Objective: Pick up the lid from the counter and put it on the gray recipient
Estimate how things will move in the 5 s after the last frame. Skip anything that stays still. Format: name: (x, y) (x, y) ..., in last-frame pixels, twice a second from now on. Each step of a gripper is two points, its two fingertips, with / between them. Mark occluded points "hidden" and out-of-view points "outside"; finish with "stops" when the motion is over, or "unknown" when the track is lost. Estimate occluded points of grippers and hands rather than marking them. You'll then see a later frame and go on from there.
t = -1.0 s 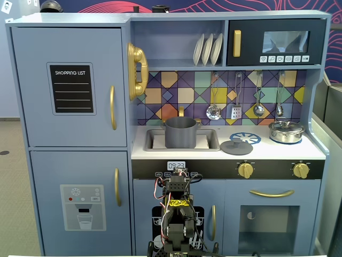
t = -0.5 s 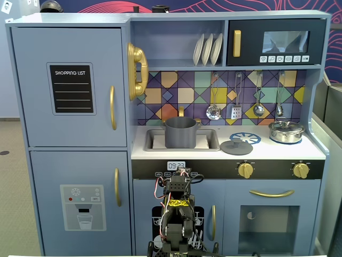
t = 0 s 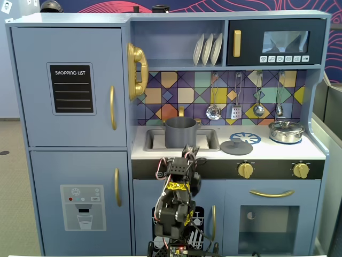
gray pot lid: (237, 147) (237, 147) (237, 147) (237, 147) (237, 147) (237, 147) (237, 147) (238, 147) (240, 147) (222, 119) (190, 115)
black robot gripper: (194, 176)/(199, 176) (217, 150)/(223, 151) (222, 146)/(230, 145) (228, 143)/(237, 143) (230, 143)/(240, 144) (232, 143)/(242, 144) (233, 142)/(243, 144) (235, 142)/(243, 143) (236, 141)/(243, 141) (219, 114)/(226, 115) (187, 110)/(193, 110)

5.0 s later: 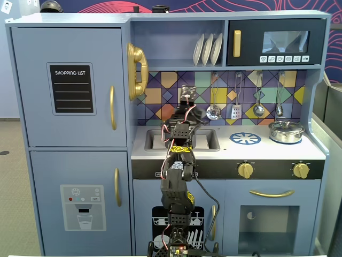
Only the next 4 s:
gray pot lid: (190, 115) (184, 119) (181, 120) stops
black robot gripper: (187, 110)/(193, 110) (180, 114)/(187, 114) (178, 115)/(185, 115) (178, 117)/(186, 117) (175, 117)/(186, 117) (174, 135)/(183, 135) (177, 180)/(182, 180) (178, 193)/(182, 193) (178, 193)/(182, 193)

